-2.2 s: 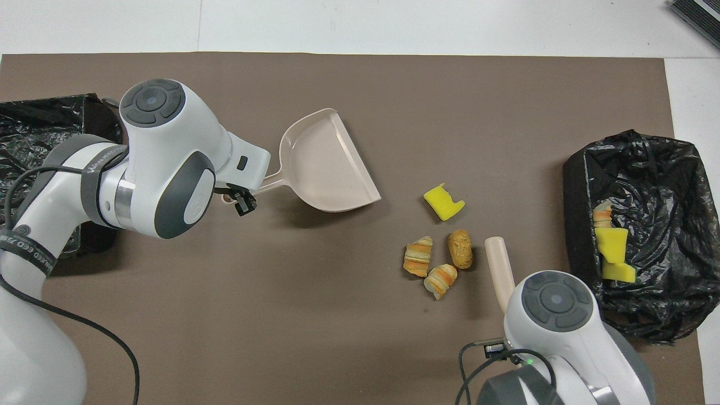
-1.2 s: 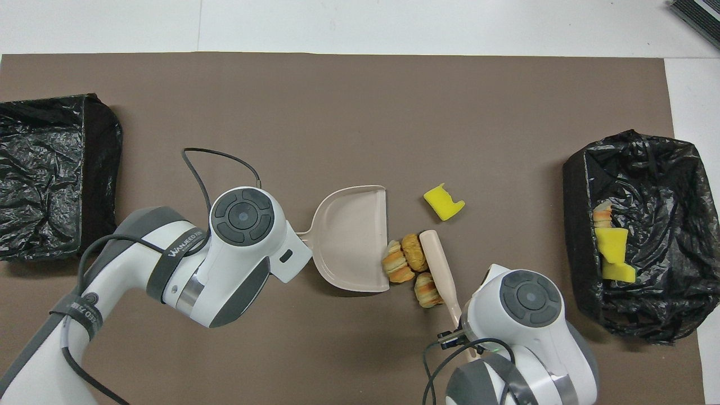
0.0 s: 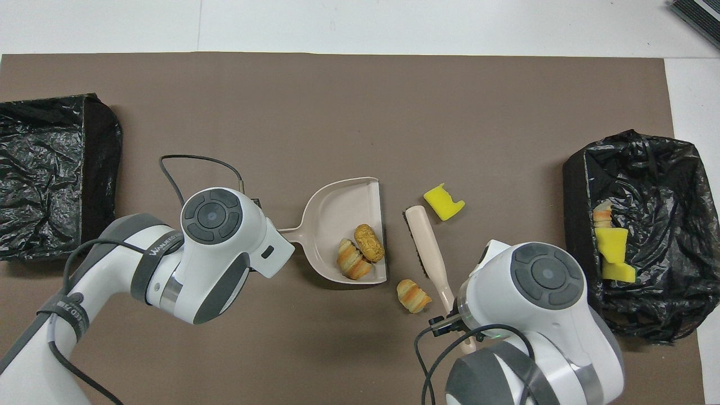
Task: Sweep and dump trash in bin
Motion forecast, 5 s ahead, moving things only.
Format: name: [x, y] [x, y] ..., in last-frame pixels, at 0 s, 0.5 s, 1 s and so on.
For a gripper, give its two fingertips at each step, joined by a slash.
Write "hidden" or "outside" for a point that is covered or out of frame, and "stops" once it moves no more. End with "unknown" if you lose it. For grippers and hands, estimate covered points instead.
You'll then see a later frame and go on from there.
beige dustpan: [331, 232] [305, 223] [291, 230] [308, 252] [315, 262] [318, 268] [318, 268] [318, 268] [319, 268] [321, 263] [324, 246]
beige hand brush: [440, 276] [459, 313] [451, 329] [443, 326] [413, 321] [380, 315] [378, 308] [433, 321] [409, 332] [404, 295] [453, 236]
brown nugget: [369, 242] [341, 235] [324, 242] [338, 261] [346, 271] [349, 277] [347, 276] [348, 276] [346, 276] [339, 265] [334, 242]
striped croissant piece: [352, 260] [326, 252] [310, 260] [324, 279] [332, 290] [337, 296] [338, 296] [338, 296] [335, 296] [326, 287] [321, 265]
striped croissant piece: [413, 296] [413, 296] [412, 296] [411, 295] [400, 294] [388, 293] [383, 292] [384, 305] [373, 304] [357, 295] [353, 276]
robot's left gripper: [260, 242]/[259, 228] [232, 231]/[231, 217] [220, 240]/[221, 226] [238, 259]/[238, 244] [248, 276]/[248, 262] [249, 279]/[248, 264] [250, 278]/[249, 264] [249, 278]/[249, 264] [250, 278]/[250, 263] [252, 274]/[252, 260] [248, 262]/[246, 248]
robot's right gripper: [468, 318]/[456, 323] [490, 367]/[477, 370] [465, 372]/[453, 374] [460, 372]/[448, 374] [434, 367]/[422, 368] [380, 358]/[368, 358] [420, 365]/[407, 366] [458, 378]/[445, 380] [386, 378]/[374, 379] [412, 347]/[400, 351] [522, 224]/[512, 233]

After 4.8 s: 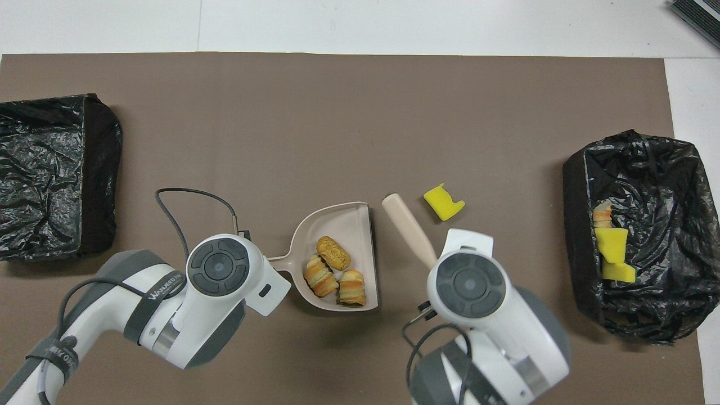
beige dustpan: [322, 258] [326, 234] [331, 223] [334, 223] [332, 226] [319, 219] [294, 206] [264, 193] [198, 173] [97, 176] [34, 185]
beige hand brush: [429, 256] [480, 214] [486, 209] [423, 240] [391, 249] [407, 255] [408, 280] [391, 317] [356, 324] stops
yellow and green sponge piece: [443, 202] [443, 202] [436, 206] [391, 217] [360, 223] [350, 213] [328, 197] [299, 183] [232, 161] [138, 164] [63, 172]
brown nugget: [333, 253] [336, 229] [340, 219] [337, 216] [332, 213] [320, 205] [295, 192] [264, 177] [197, 158] [101, 159] [47, 163]
striped croissant piece: [319, 277] [323, 253] [329, 243] [331, 245] [329, 246] [317, 238] [292, 226] [263, 214] [195, 199] [97, 200] [43, 204]
striped croissant piece: [351, 288] [356, 263] [361, 251] [363, 250] [359, 250] [348, 243] [325, 231] [296, 220] [231, 203] [134, 206] [56, 212]
robot's left gripper: [249, 272]/[248, 258] [249, 243]/[246, 229] [263, 245]/[260, 231] [263, 245]/[260, 231] [259, 237]/[259, 223] [245, 229]/[244, 216] [211, 212]/[211, 197] [152, 197]/[153, 181] [53, 187]/[55, 171] outside outside
robot's right gripper: [464, 282]/[453, 289] [542, 197]/[533, 206] [490, 247]/[481, 254] [401, 285]/[390, 289] [413, 287]/[400, 290] [433, 298]/[420, 300] [425, 359]/[412, 361] [374, 368]/[361, 370] [361, 373]/[349, 374] [367, 370]/[351, 371] [372, 368]/[341, 370]

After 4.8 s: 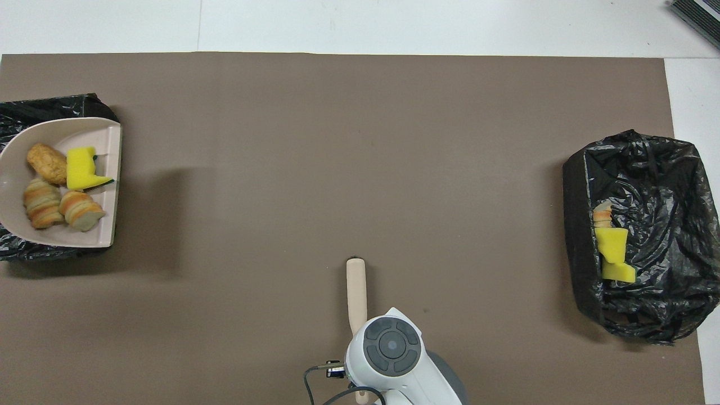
beige dustpan: [47, 182] [6, 191] hidden hidden [136, 170] [202, 166] [295, 163] [344, 165] [357, 177] [360, 182] [360, 182]
yellow and green sponge piece: [87, 169] [15, 178] [53, 176] [68, 175] [68, 175] hidden hidden [68, 175] [68, 175] [68, 175] hidden
striped croissant piece: [43, 204] hidden [29, 209] [29, 209] [29, 209] hidden hidden [29, 209] [29, 209] [29, 209] hidden
striped croissant piece: [81, 210] [4, 216] [40, 210] [54, 208] [54, 208] hidden hidden [54, 208] [54, 208] [54, 208] hidden
robot's left gripper: outside outside outside outside outside [119, 211]/[110, 197] [249, 226]/[237, 217] [316, 231]/[302, 226] [352, 246]/[337, 244] [348, 233]/[305, 228] [288, 195]/[241, 194]
robot's right gripper: [369, 370]/[348, 371] [377, 341]/[332, 345] [461, 254]/[416, 256] [545, 219]/[492, 218] [641, 221]/[574, 219] [663, 231]/[600, 225] [686, 223]/[621, 221] [700, 203]/[634, 200] [704, 193]/[638, 188] [704, 192]/[638, 188] [692, 191]/[627, 188]

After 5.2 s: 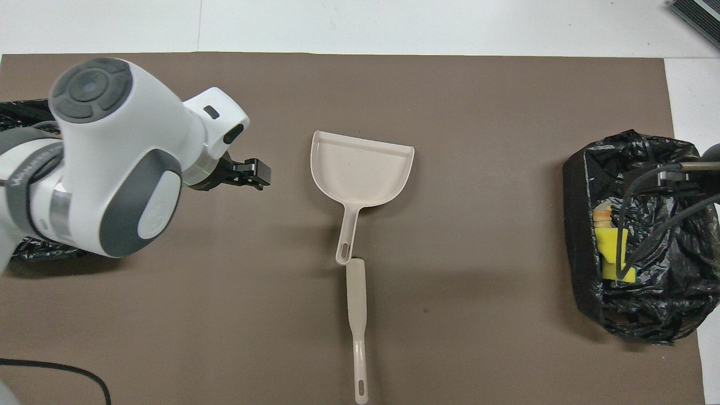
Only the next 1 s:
robot's left gripper: [259, 183]/[210, 184] [145, 182]/[90, 180] [50, 213]/outside

